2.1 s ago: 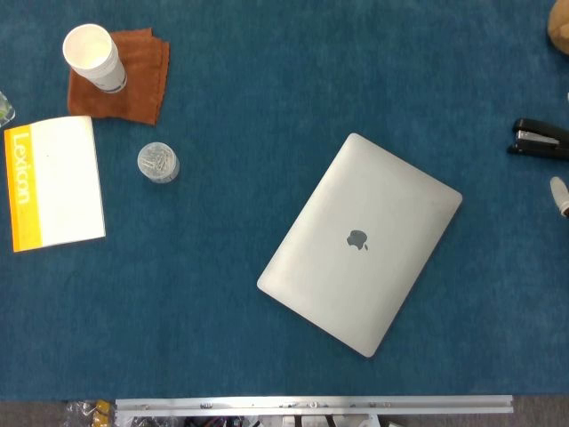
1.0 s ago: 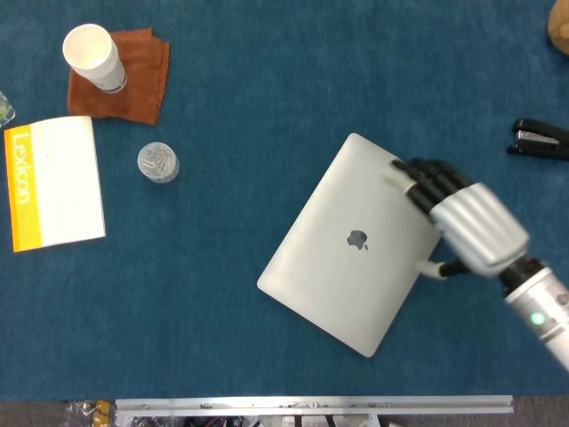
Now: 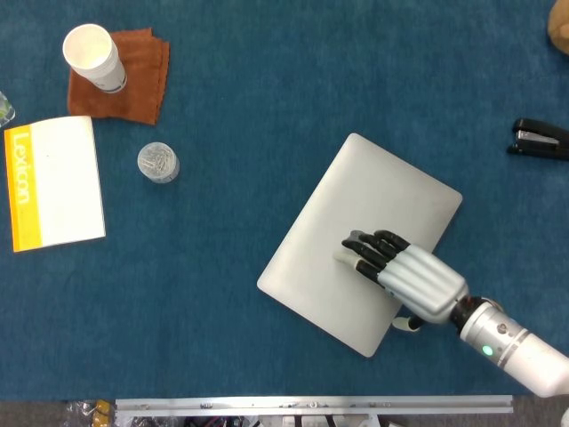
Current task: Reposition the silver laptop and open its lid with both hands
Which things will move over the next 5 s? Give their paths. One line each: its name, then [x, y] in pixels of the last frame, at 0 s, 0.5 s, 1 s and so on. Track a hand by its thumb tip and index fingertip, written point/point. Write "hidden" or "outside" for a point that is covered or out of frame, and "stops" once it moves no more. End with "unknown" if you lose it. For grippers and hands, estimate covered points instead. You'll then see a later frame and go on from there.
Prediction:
silver laptop: [359, 244] [359, 244] [359, 244] [355, 240] [341, 225] [324, 204] [309, 185] [299, 169] [293, 158] stops
right robot hand: [395, 322]/[336, 254] [405, 317]/[349, 250] [405, 315]/[346, 251] [394, 309]/[337, 244] [369, 295]/[314, 230] [337, 276]/[286, 213] [308, 258]/[258, 193] [285, 240]/[236, 173] [269, 228]/[221, 161] [296, 211]/[253, 138] [349, 186]/[315, 105]

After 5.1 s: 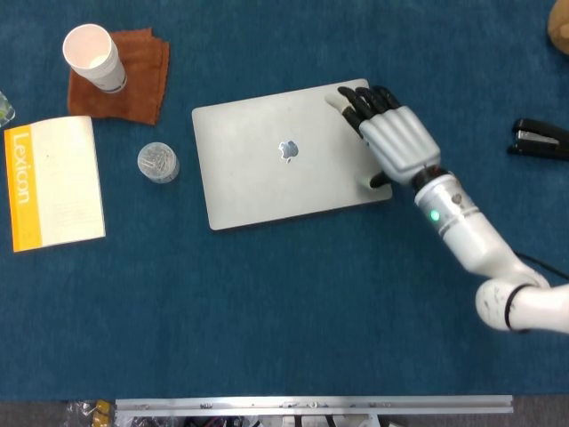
silver laptop: [292, 155] [292, 155] [292, 155] [292, 155] [292, 155] [292, 157] [290, 165] [290, 167] [290, 168] [285, 176] [283, 181]
right robot hand: [360, 181]/[327, 98] [342, 118]/[309, 73] [333, 99]/[302, 62] [332, 99]/[303, 64] [335, 99]/[307, 65] [338, 98]/[310, 65] [339, 105]/[310, 71] [348, 105]/[320, 69] [352, 110]/[325, 74] [357, 124]/[329, 89] [342, 145]/[310, 92]

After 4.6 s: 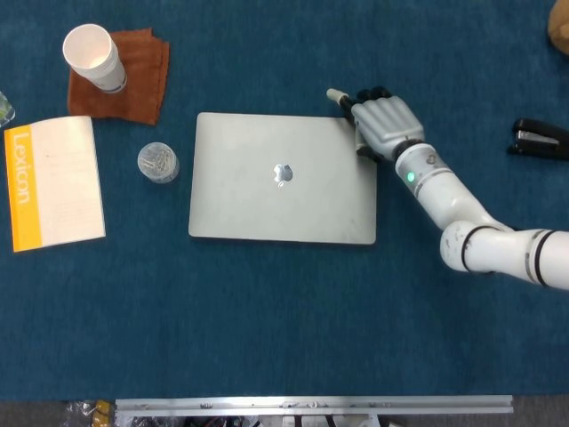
silver laptop: [284, 178] [283, 182] [283, 183] [283, 183] [283, 183] [283, 183] [282, 182] [282, 179] [282, 170] [283, 160] [283, 154]
right robot hand: [358, 127]/[330, 93] [337, 149]/[305, 91] [303, 200]/[265, 127] [280, 249]/[232, 182] [275, 259]/[225, 199] [271, 253]/[223, 193] [265, 248]/[219, 192] [262, 242]/[219, 192] [261, 228]/[218, 180] [260, 210]/[216, 162] [259, 196]/[214, 148]

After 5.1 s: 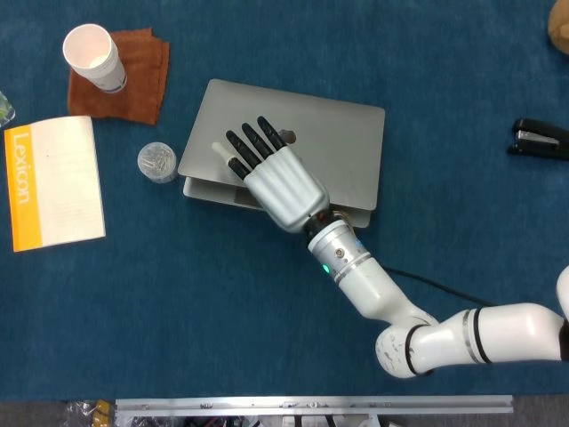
silver laptop: [284, 154] [285, 150] [286, 147] [286, 147] [287, 147] [289, 146] stops
left robot hand: outside [50, 283]/[80, 220] [106, 285]/[148, 232] [140, 289]/[185, 240] [171, 288]/[219, 244] [191, 283]/[240, 243] [205, 273]/[251, 235] [217, 261]/[260, 223] [216, 253]/[257, 214] stops
right robot hand: [260, 194]/[214, 146] [262, 185]/[218, 136] [264, 176]/[220, 128] [264, 169]/[219, 122] [267, 163]/[221, 115] [275, 157]/[231, 110] [283, 155]/[241, 107] [284, 155]/[241, 106] [284, 154]/[240, 106] [291, 141]/[249, 92] [312, 98]/[275, 45]

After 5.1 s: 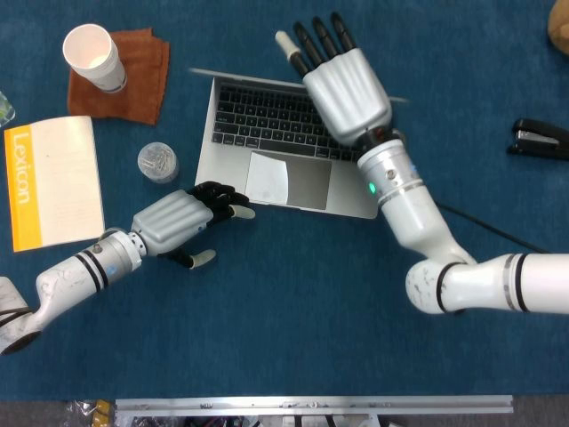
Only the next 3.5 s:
silver laptop: [292, 145] [297, 120] [300, 106] stops
left robot hand: [213, 254]/[252, 214] [214, 254]/[253, 214] [214, 254]/[254, 214] [208, 250]/[248, 209] [160, 227]/[195, 177] [76, 197]/[98, 136] outside outside
right robot hand: [316, 89]/[280, 36] [348, 46]/[317, 0] [387, 18]/[363, 0] [387, 22]/[364, 0] [387, 54]/[365, 4] [465, 105]/[448, 32] [538, 161]/[534, 85] outside

